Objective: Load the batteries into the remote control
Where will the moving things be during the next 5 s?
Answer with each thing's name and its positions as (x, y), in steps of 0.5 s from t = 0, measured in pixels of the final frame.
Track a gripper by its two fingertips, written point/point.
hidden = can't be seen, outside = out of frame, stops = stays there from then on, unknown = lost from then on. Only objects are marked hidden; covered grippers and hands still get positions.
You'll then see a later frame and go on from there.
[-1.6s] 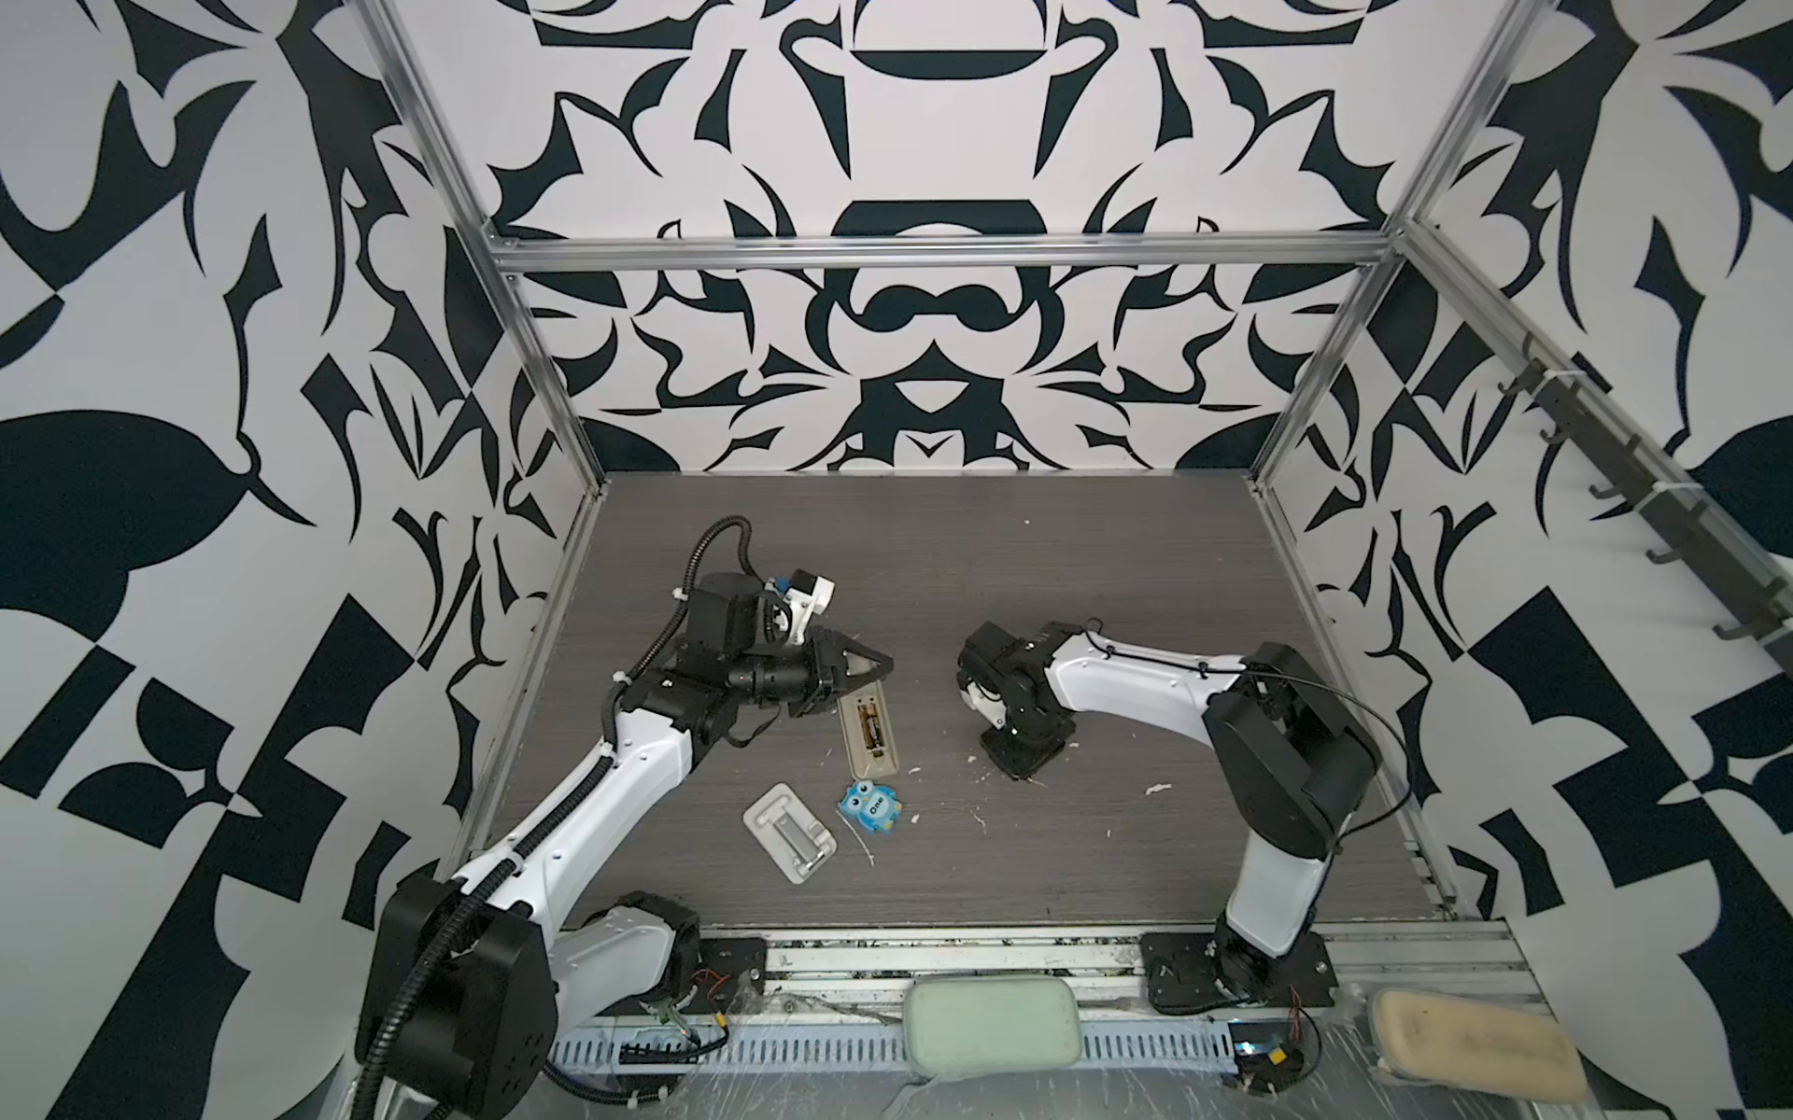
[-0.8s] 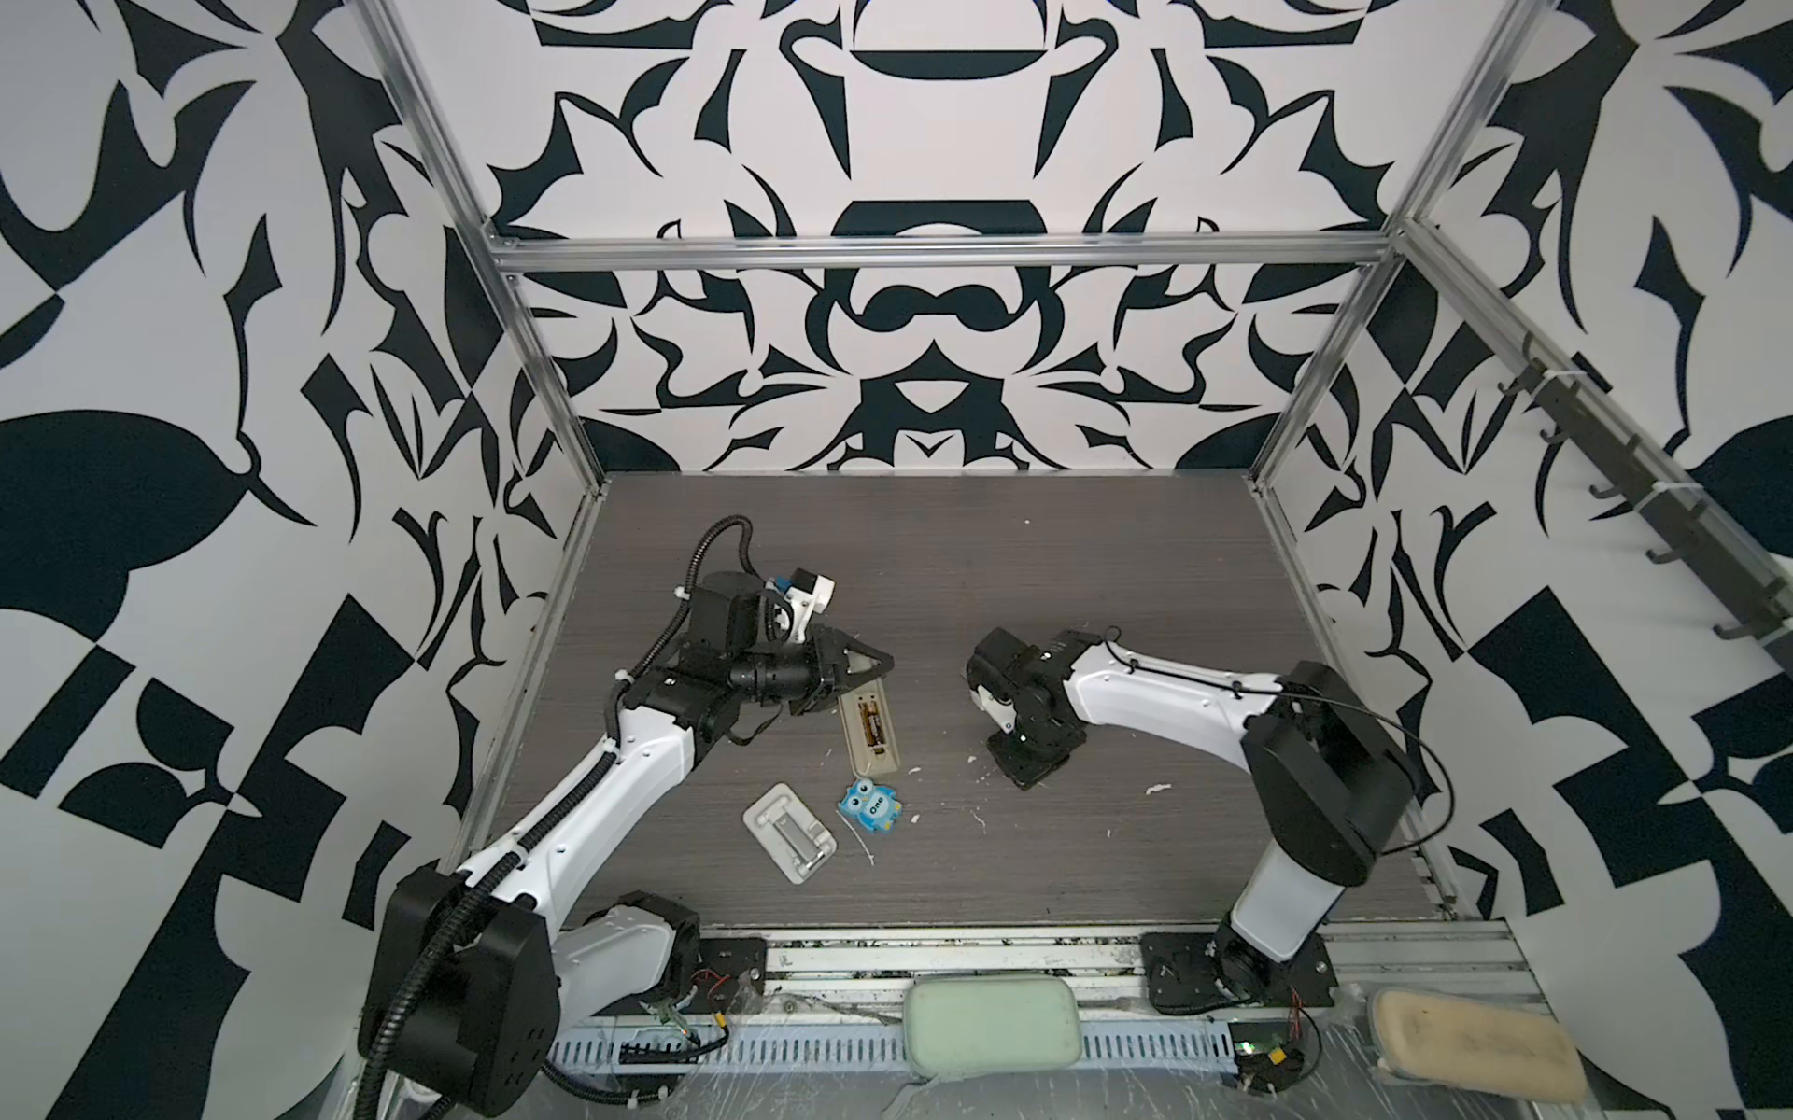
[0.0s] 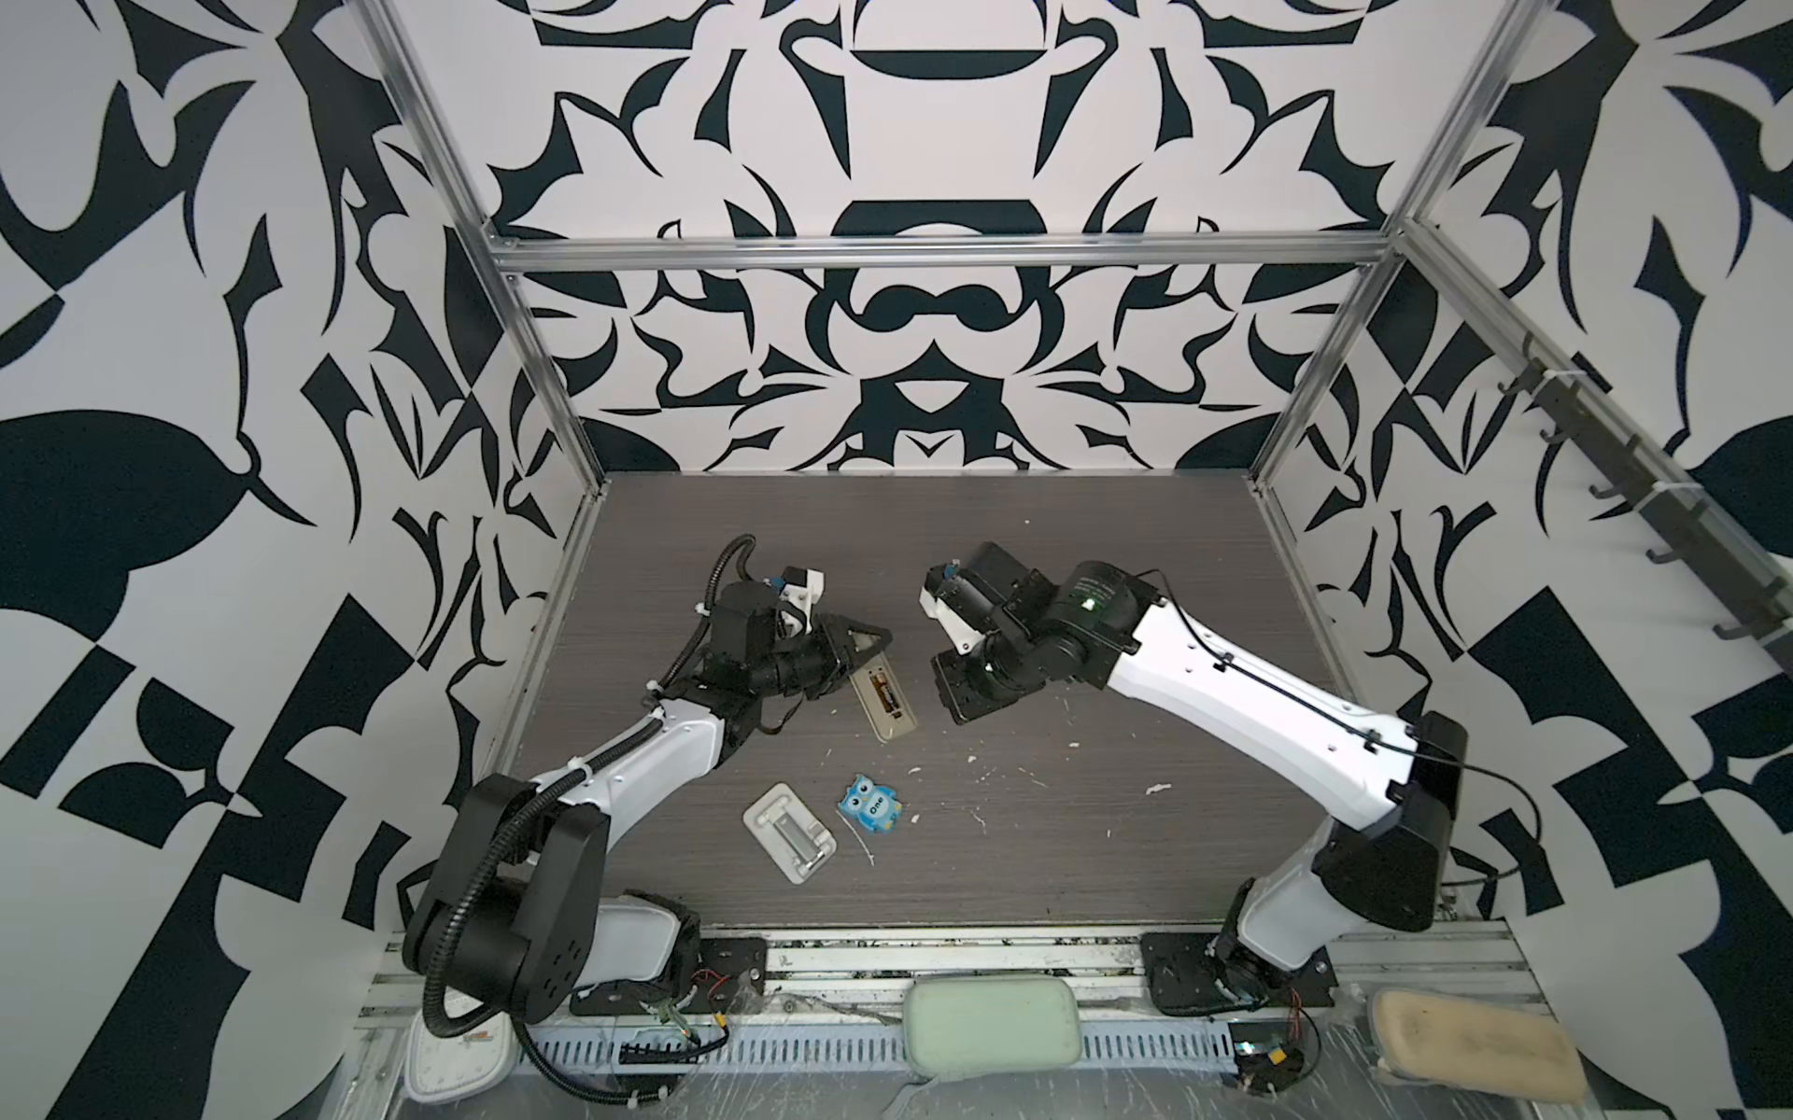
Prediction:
beige remote control: (883, 697) (890, 697) (897, 699) (902, 706) (904, 708) (908, 715) stops
robot's left gripper: (885, 645)/(892, 637) (900, 644)/(906, 636) (905, 643)/(911, 635) (913, 651)/(919, 644) (916, 658)/(921, 651) (916, 660)/(921, 653) (917, 663)/(922, 656) stops
robot's right gripper: (944, 700)/(951, 698) (905, 715)/(911, 713) (906, 725)/(912, 724) (912, 729)/(918, 727) (916, 726)/(923, 724) (916, 727)/(922, 725) (913, 731)/(919, 729) (911, 732)/(923, 728) (906, 732)/(923, 726) (894, 728)/(914, 719) (909, 705)/(926, 681)

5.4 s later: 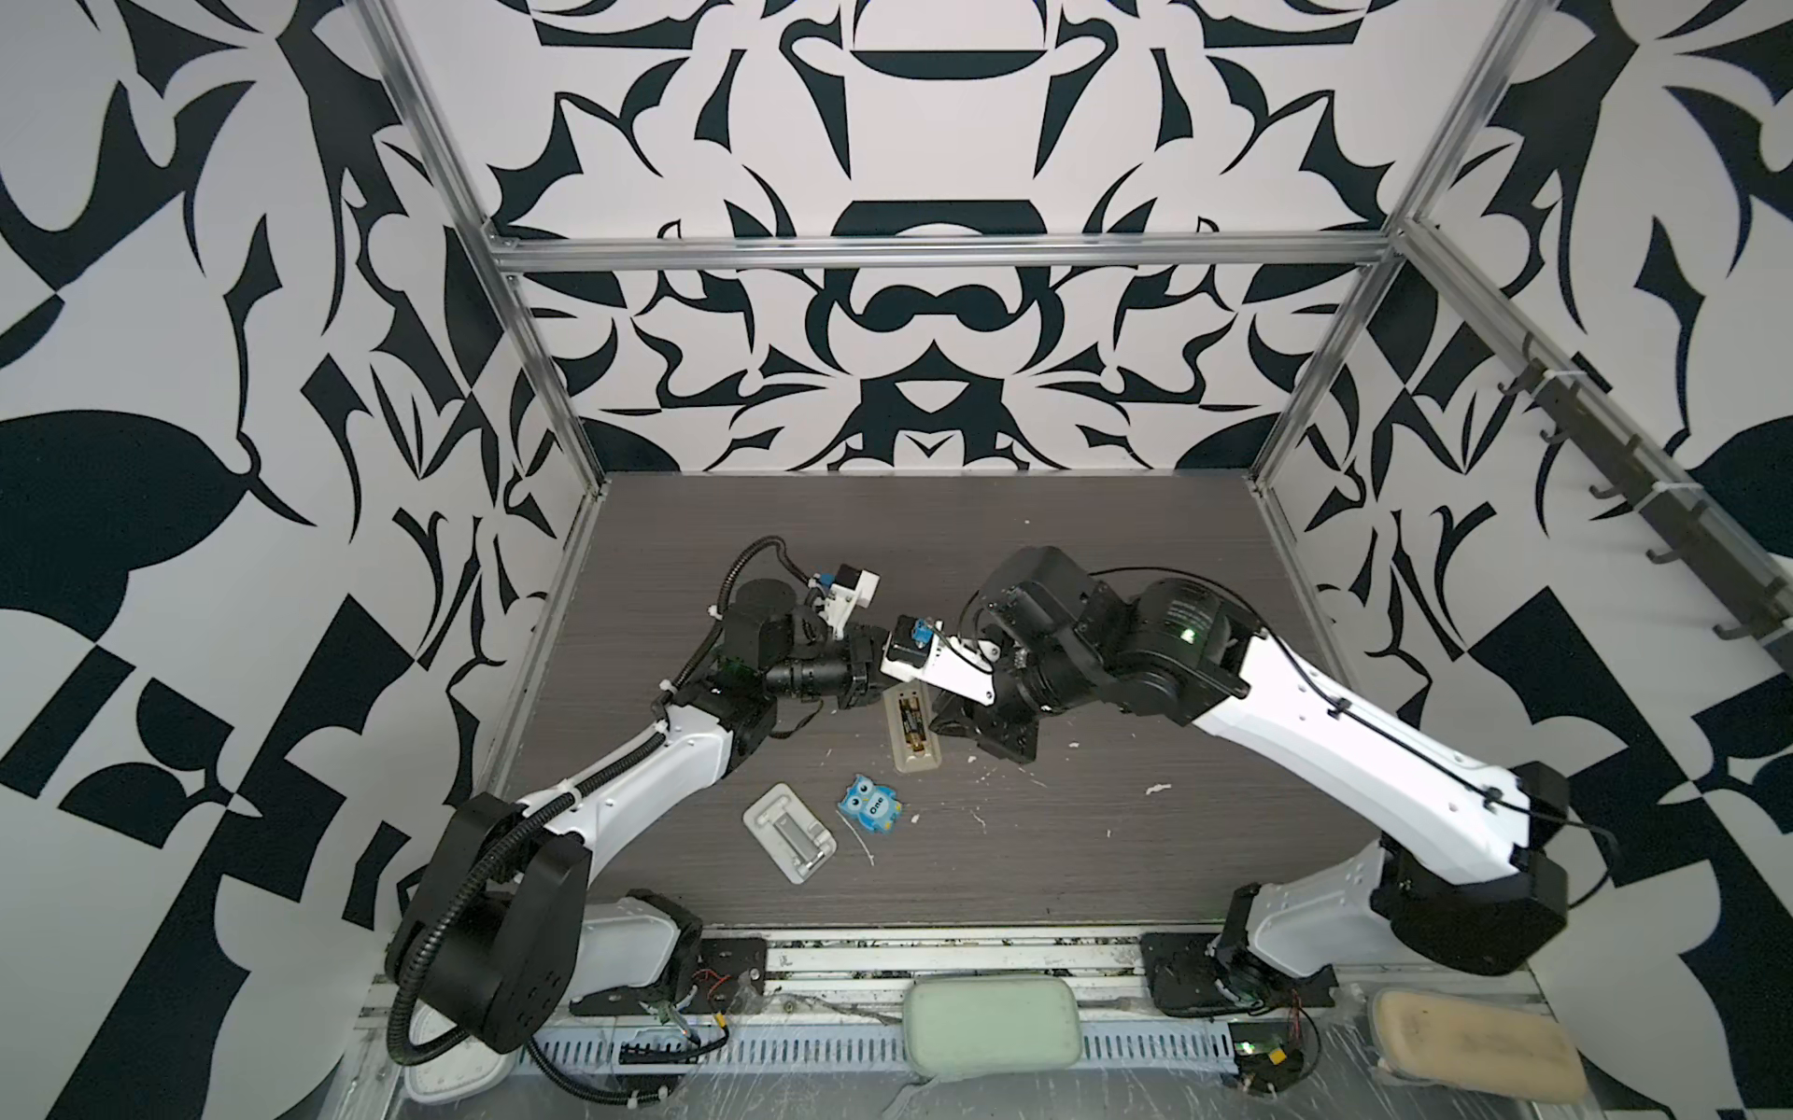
robot's right gripper: (933, 730)/(937, 712) (923, 753)/(922, 733) (921, 753)/(921, 735) (915, 748)/(915, 731) (913, 742)/(913, 729) (910, 736)/(910, 728) (907, 733)/(907, 726) (909, 739)/(911, 711) (910, 729)/(911, 712) (901, 727)/(903, 715) (893, 694)/(903, 659)

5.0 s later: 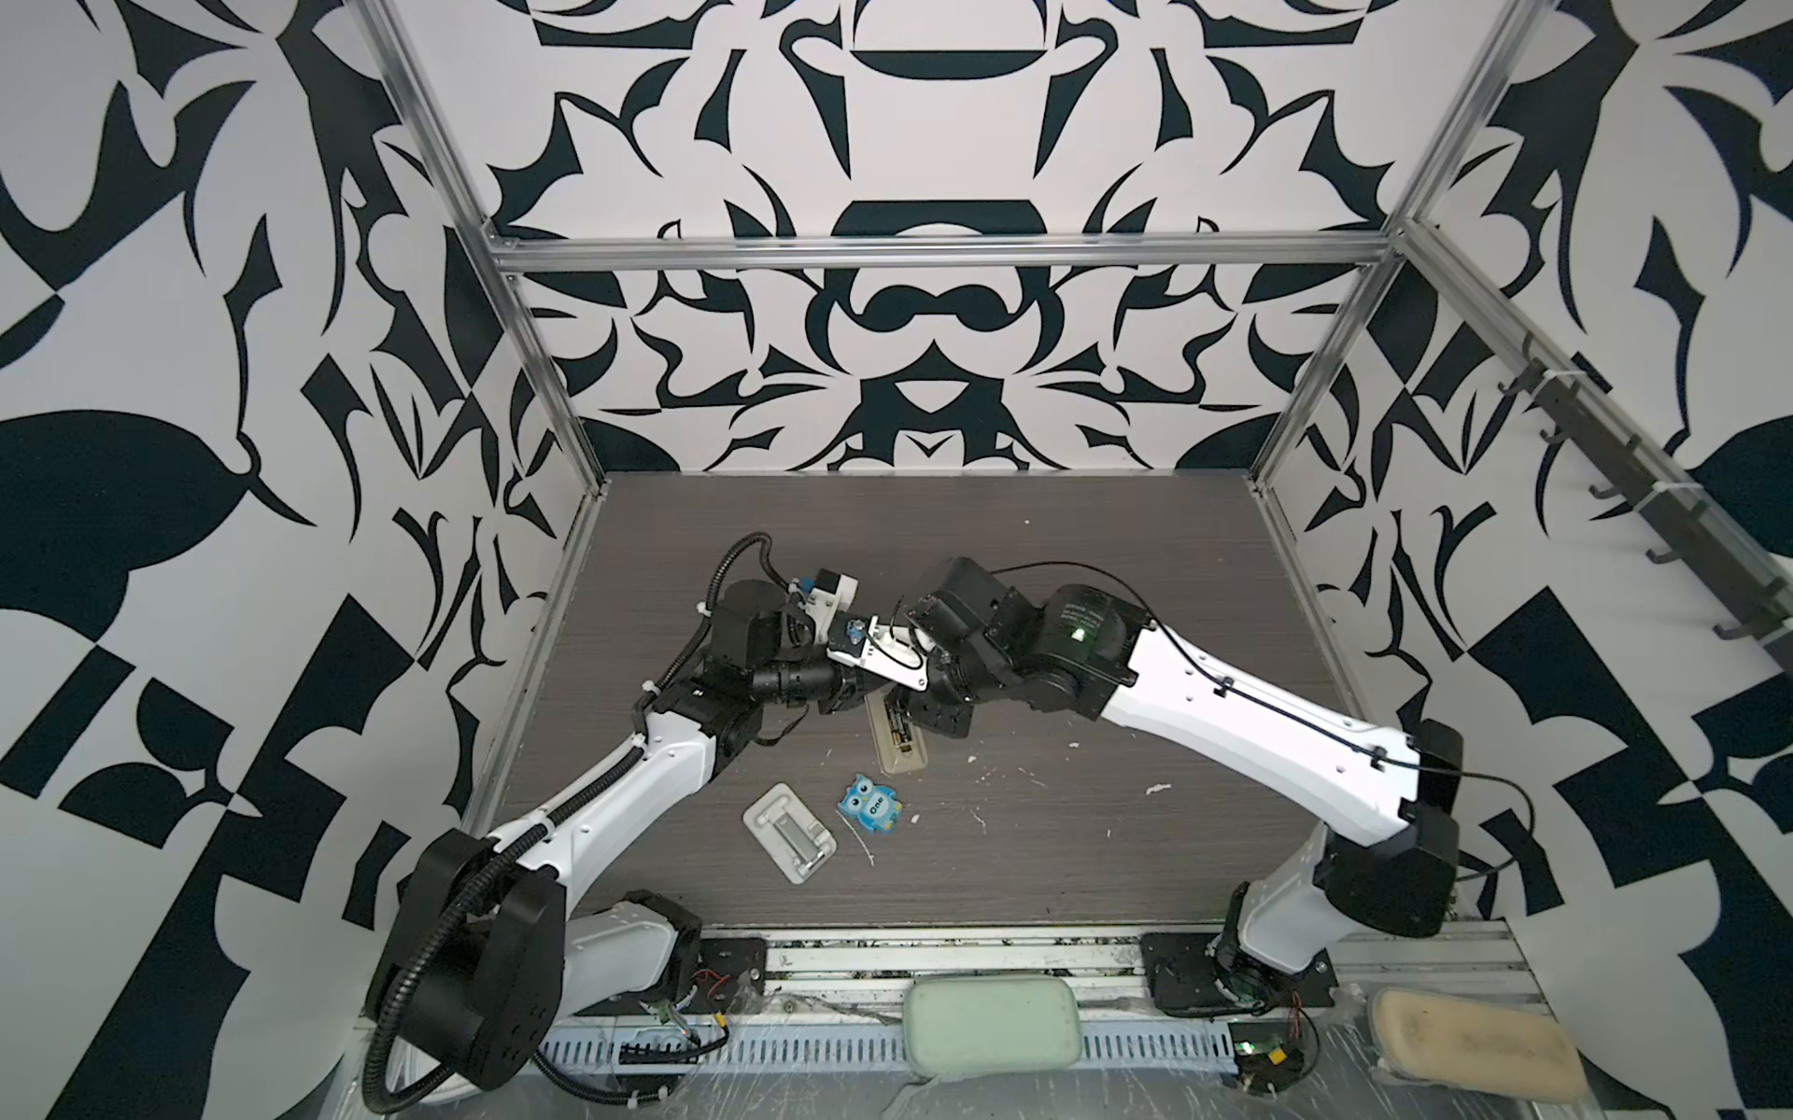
beige remote control: (896, 728) (875, 738) (865, 748) (863, 751) (860, 753) (860, 756) (860, 756) (860, 755) (857, 751) (849, 735) (841, 697)
small black battery: (902, 734) (881, 743) (871, 754) (871, 756) (869, 759) (869, 759) (869, 759) (869, 759) (866, 757) (857, 740) (847, 700)
robot's left gripper: (912, 667)/(918, 661) (882, 682)/(889, 675) (869, 690)/(876, 682) (867, 693)/(874, 685) (866, 695)/(874, 687) (866, 698)/(872, 690) (865, 698)/(872, 690) (865, 697)/(872, 689) (864, 696)/(871, 688) (849, 693)/(856, 684) (840, 644)/(849, 635)
robot's right gripper: (892, 699)/(901, 665) (994, 635)/(1022, 610) (975, 690)/(1003, 665) (965, 694)/(991, 674) (962, 693)/(986, 676) (962, 693)/(986, 678) (969, 687)/(983, 680) (973, 689)/(985, 682) (972, 676)/(976, 673) (972, 687)/(988, 679) (966, 687)/(1006, 663)

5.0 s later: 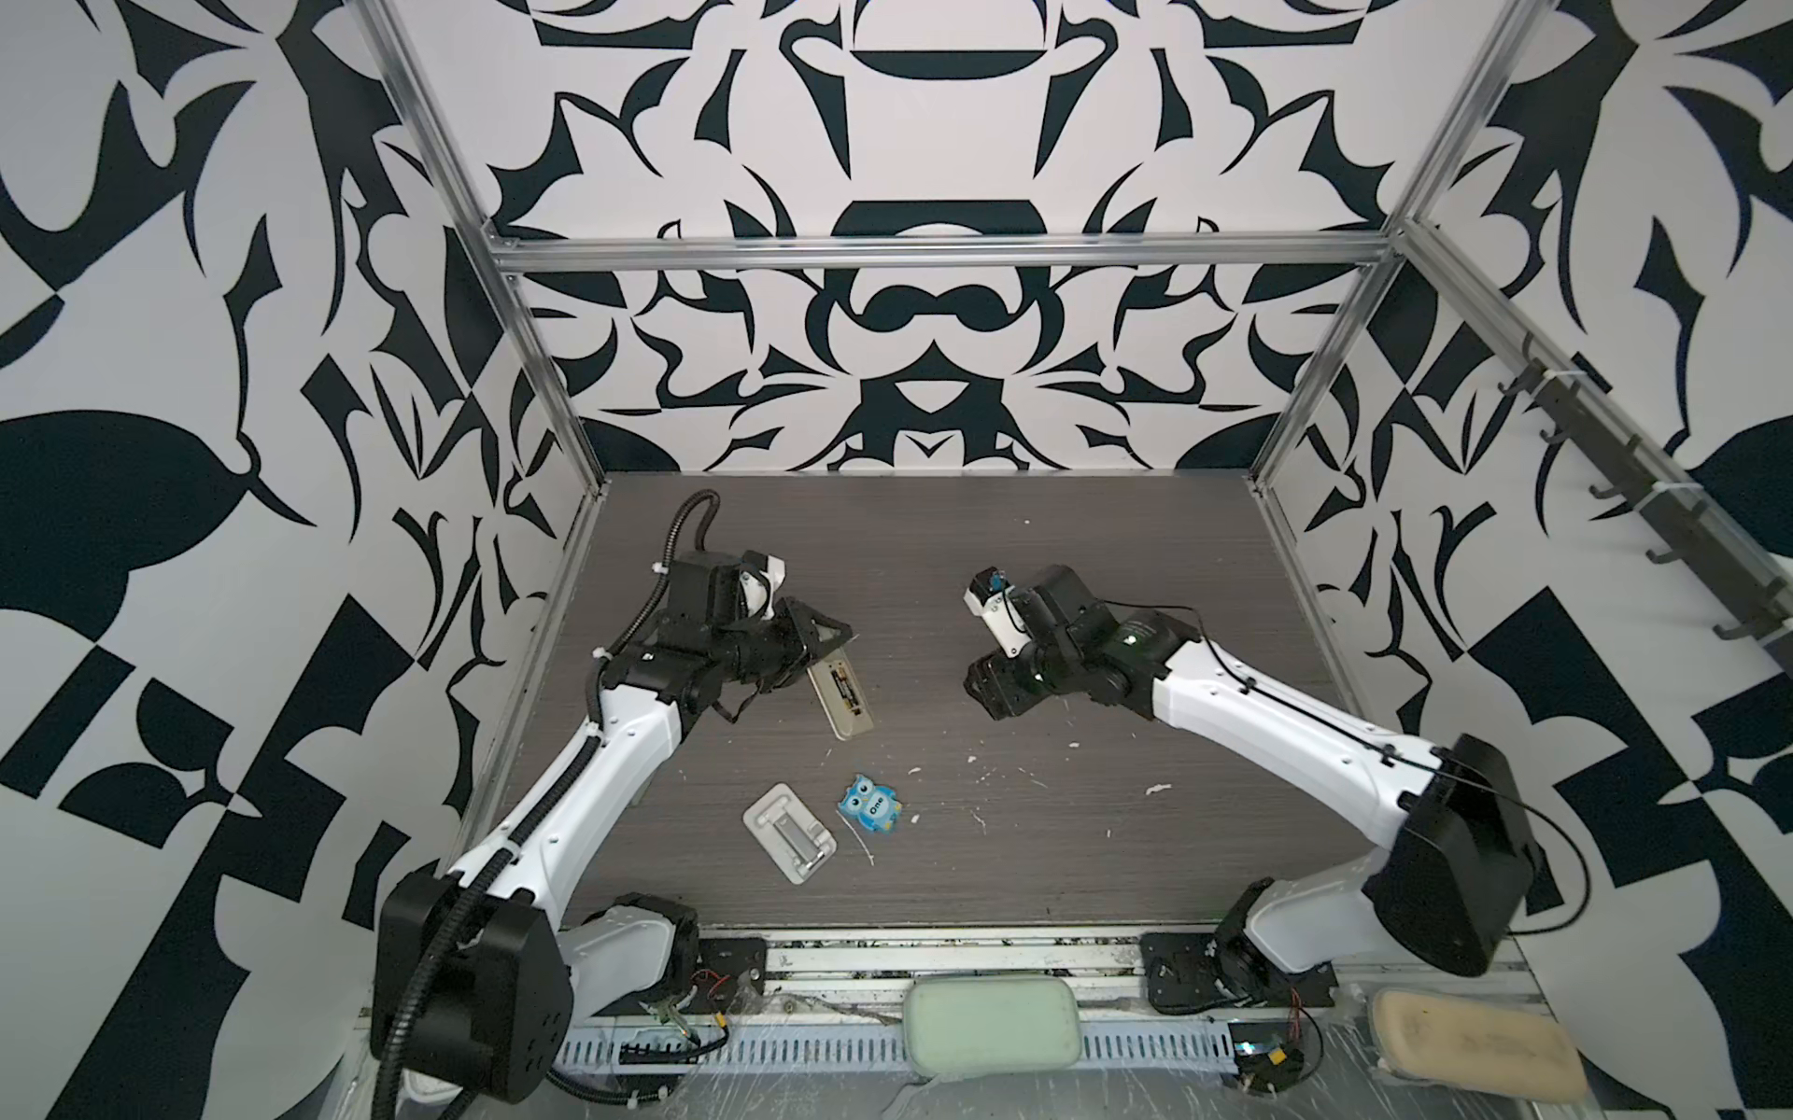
beige remote control: (841, 694) (857, 697) (916, 700) stops
small black battery: (846, 697) (866, 700) (922, 703) (934, 707) stops
beige battery cover: hidden hidden hidden hidden hidden hidden (639, 781) (639, 782) (644, 786) (670, 794) (693, 798)
robot's left gripper: (840, 641)/(850, 632) (858, 654)/(867, 645) (918, 663)/(927, 655) (941, 669)/(951, 661) (911, 671)/(955, 643) (817, 689)/(875, 655) (659, 764)/(713, 703) (614, 782)/(658, 715) (642, 784)/(679, 715) (676, 794)/(710, 725) (686, 800)/(719, 735)
robot's right gripper: (967, 687)/(1008, 661) (991, 640)/(1043, 622) (1014, 667)/(1068, 656) (1015, 675)/(1068, 660) (1013, 664)/(1064, 643) (997, 648)/(1046, 621) (981, 663)/(1026, 634) (975, 655)/(1019, 627) (974, 658)/(1018, 631) (972, 658)/(1016, 631) (962, 662)/(1005, 635)

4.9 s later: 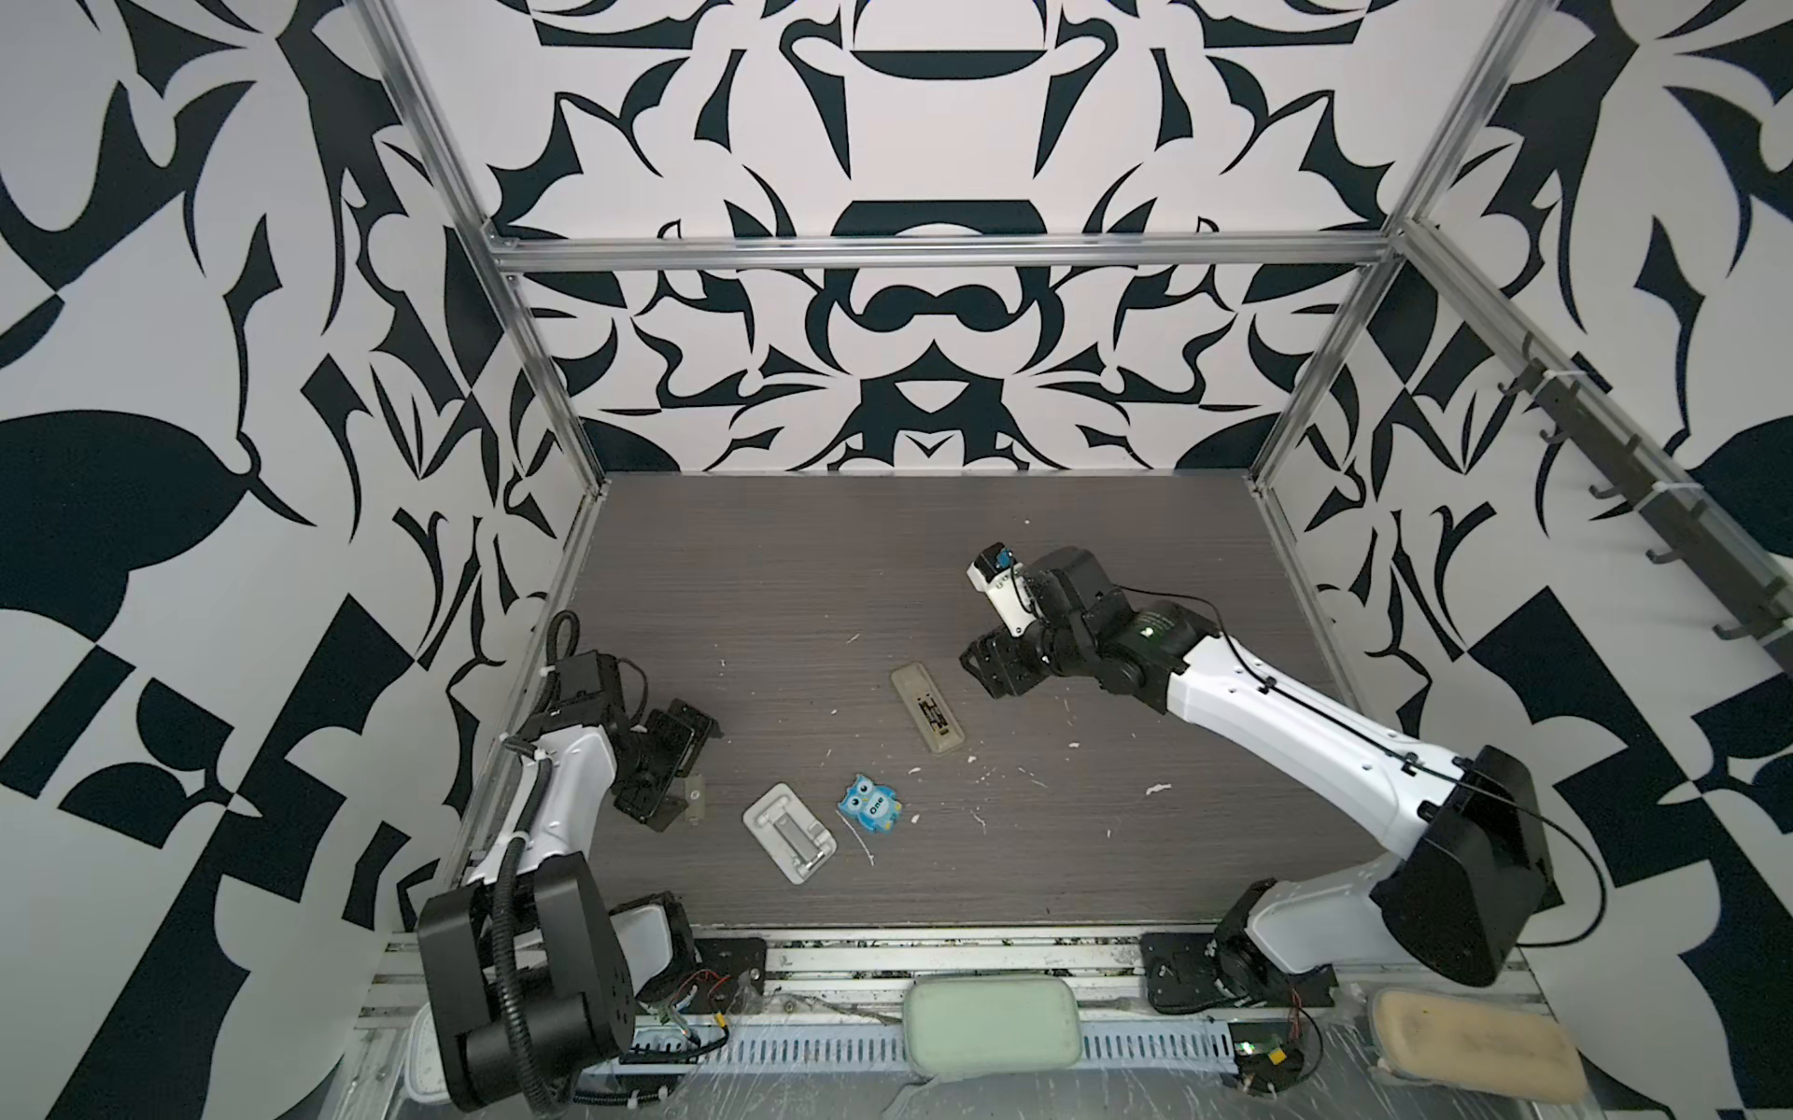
robot's left gripper: (687, 801)/(720, 735) (675, 815)/(714, 750) (689, 823)/(730, 775) (701, 817)/(739, 784) (711, 804)/(750, 770) (706, 806)/(740, 768) (710, 805)/(730, 782) stops
robot's right gripper: (963, 662)/(1005, 635) (961, 662)/(1004, 636) (957, 657)/(999, 630) (951, 654)/(992, 626) (946, 650)/(986, 622) (938, 645)/(977, 615) stops

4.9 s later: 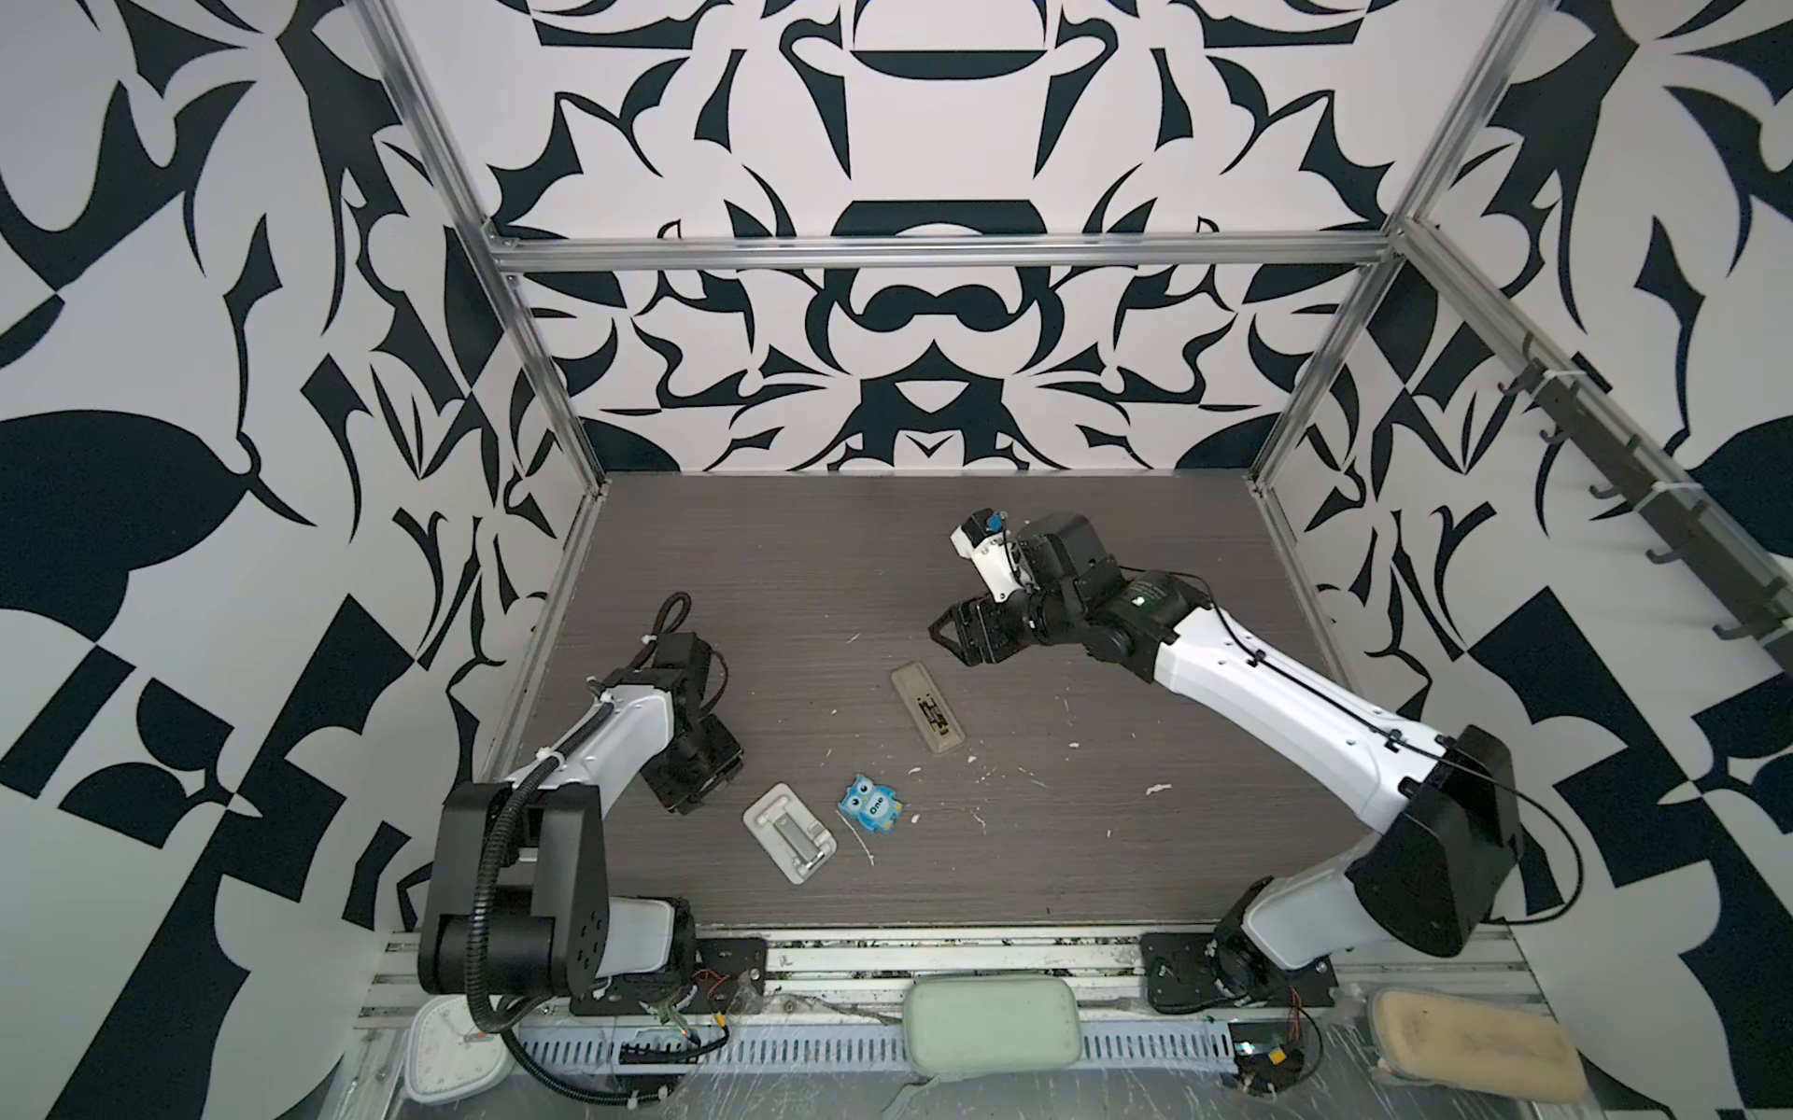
beige battery cover: hidden hidden hidden (728, 765) (734, 753) (760, 681) (824, 608) (911, 577) (924, 571) stops
robot's left gripper: (702, 800)/(728, 779) (704, 793)/(718, 781) (705, 791)/(715, 783) (707, 789)/(712, 785) (708, 784)/(710, 782) (719, 724)/(719, 724) (812, 622)/(813, 622) (900, 589)/(901, 589) (922, 588)/(922, 588) stops
robot's right gripper: (931, 632)/(973, 613) (932, 633)/(973, 613) (932, 633)/(973, 613) (932, 633)/(972, 613) (932, 633)/(972, 613) (928, 630)/(965, 611) (920, 641)/(938, 606) (923, 638)/(930, 582) (921, 623)/(929, 567) stops

